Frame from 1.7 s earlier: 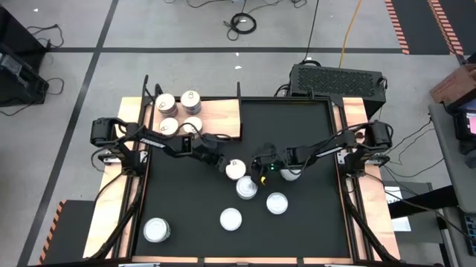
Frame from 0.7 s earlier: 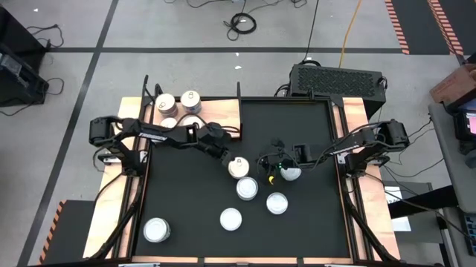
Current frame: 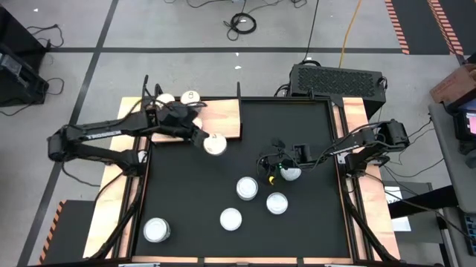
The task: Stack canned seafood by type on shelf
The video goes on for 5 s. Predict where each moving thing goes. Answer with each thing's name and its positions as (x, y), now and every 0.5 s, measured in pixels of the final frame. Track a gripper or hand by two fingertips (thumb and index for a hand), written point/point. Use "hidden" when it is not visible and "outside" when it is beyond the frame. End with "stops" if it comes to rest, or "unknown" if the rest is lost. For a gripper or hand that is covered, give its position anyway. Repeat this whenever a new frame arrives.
gold pull-tab can with dark label: (215, 145) (195, 131) (180, 122) (171, 121) (169, 122) stops
left gripper: (205, 145)/(210, 136) (187, 133)/(191, 124) (174, 125)/(177, 115) (167, 124)/(170, 114) (166, 125)/(169, 115) (166, 125)/(169, 116) (165, 125)/(168, 115) (165, 126)/(168, 117) (165, 128)/(169, 119) (170, 140)/(176, 132) (167, 169)/(176, 163)
right gripper: (261, 177)/(261, 168) (261, 177)/(261, 168) (261, 177)/(261, 168) (261, 177)/(261, 168) (261, 177)/(261, 168) (261, 177)/(261, 168) (261, 177)/(261, 168) (261, 177)/(261, 168) (261, 177)/(261, 168) (263, 182)/(255, 164) (264, 185)/(251, 164)

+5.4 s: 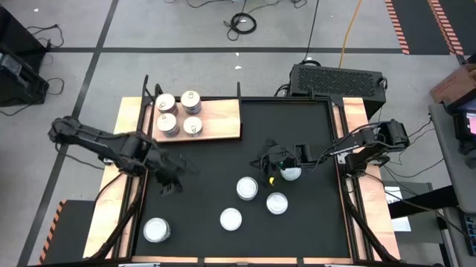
left gripper: (164, 196)/(174, 192) (151, 226)/(162, 222) (136, 237)/(147, 233) (135, 232)/(146, 228) (139, 228)/(150, 225) (144, 229)/(154, 225) (147, 232)/(157, 228) stops
right gripper: (265, 186)/(249, 164) (268, 189)/(246, 167) (271, 214)/(239, 197) (239, 250)/(206, 234) (212, 253)/(184, 237) (205, 246)/(179, 230) (204, 246)/(179, 230) (204, 246)/(180, 231) stops

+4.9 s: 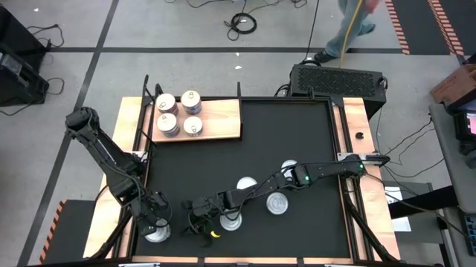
silver can: (157, 230) (158, 228) (159, 226) (163, 220) (168, 210) (172, 200) stops
left gripper: (147, 234)/(157, 229) (147, 231)/(157, 226) (147, 228)/(158, 224) (147, 225)/(158, 221) (147, 222)/(158, 218) (147, 219)/(158, 215) (147, 227)/(158, 223) (147, 234)/(158, 230) (147, 234)/(157, 230) (146, 233)/(156, 229) (145, 230)/(156, 225)
right gripper: (204, 247)/(181, 234) (204, 247)/(181, 234) (204, 247)/(181, 234) (205, 247)/(182, 234) (207, 247)/(183, 234) (209, 248)/(185, 234) (211, 251)/(189, 239) (212, 254)/(192, 242) stops
hand on the left: outside outside outside outside outside (145, 85)/(141, 90) (146, 51)/(142, 54) (147, 24)/(143, 27) outside outside (132, 2)/(125, 7)
hand on the right: (366, 7)/(370, 13) (328, 6)/(332, 11) (290, 6)/(294, 10) (267, 10)/(272, 13) (255, 17)/(260, 21) (243, 24)/(248, 28) (230, 37)/(234, 42) (218, 46)/(222, 51) (221, 35)/(223, 41) (236, 18)/(234, 24) outside

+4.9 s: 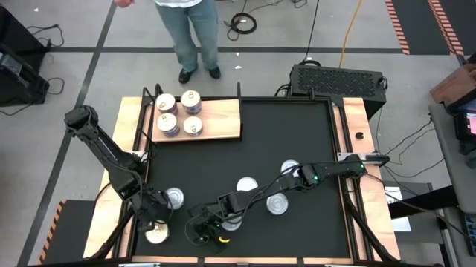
gold pull-tab can: (157, 231) (159, 225) (159, 221) (159, 221) (159, 222) (158, 224) (159, 224) (164, 220) (175, 209) (188, 186) (197, 156)
left gripper: (145, 231)/(155, 227) (147, 225)/(157, 220) (149, 223)/(159, 218) (150, 223)/(160, 219) (149, 223)/(159, 219) (147, 224)/(157, 219) (147, 222)/(157, 217) (150, 215)/(161, 210) (160, 204)/(170, 198) (169, 183)/(178, 176) (179, 158)/(185, 149)
right gripper: (214, 253)/(193, 241) (219, 250)/(199, 237) (222, 252)/(202, 240) (222, 252)/(202, 240) (222, 252)/(202, 240) (222, 252)/(202, 240) (222, 249)/(202, 236) (223, 244)/(203, 230) (226, 232)/(206, 220) (250, 212)/(225, 198) (271, 204)/(241, 187)
hand on the left: (132, 2)/(125, 7) outside outside outside (59, 5)/(53, 9) (21, 7)/(12, 10) outside outside outside outside outside
hand on the right: outside outside outside outside (106, 51)/(112, 56) (104, 86)/(110, 90) (61, 120)/(69, 124) (50, 158)/(58, 158) (39, 207)/(48, 208) (37, 236)/(48, 234) outside

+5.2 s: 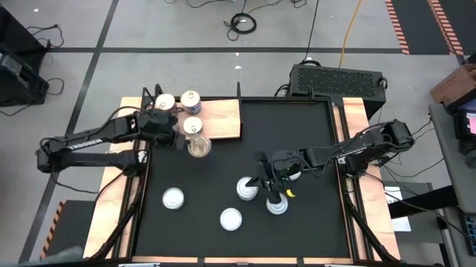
gold pull-tab can: (199, 146) (196, 130) (192, 122) stops
left gripper: (183, 149)/(187, 139) (186, 131)/(189, 122) (183, 123)/(184, 113) (184, 125)/(186, 115) (183, 124)/(185, 114) (183, 119)/(185, 109) (184, 116)/(187, 105) (187, 129)/(193, 119) (184, 156)/(193, 151) (170, 194)/(179, 189) (165, 204)/(176, 200)
right gripper: (276, 203)/(245, 185) (277, 205)/(245, 186) (277, 205)/(245, 186) (277, 205)/(245, 186) (277, 205)/(245, 186) (277, 205)/(245, 186) (277, 205)/(245, 186) (277, 205)/(245, 186) (277, 205)/(245, 186) (277, 206)/(246, 188) (281, 214)/(250, 197)

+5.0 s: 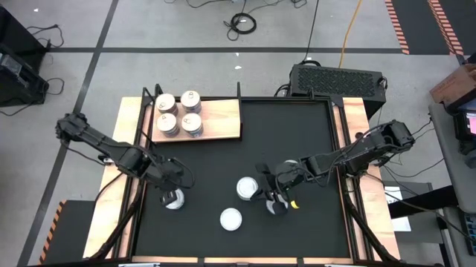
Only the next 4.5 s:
right gripper: (281, 214)/(251, 198) (281, 213)/(251, 197) (281, 212)/(252, 195) (281, 212)/(253, 196) (278, 211)/(247, 195) (268, 208)/(236, 193) (262, 208)/(232, 193) (254, 211)/(226, 195) stops

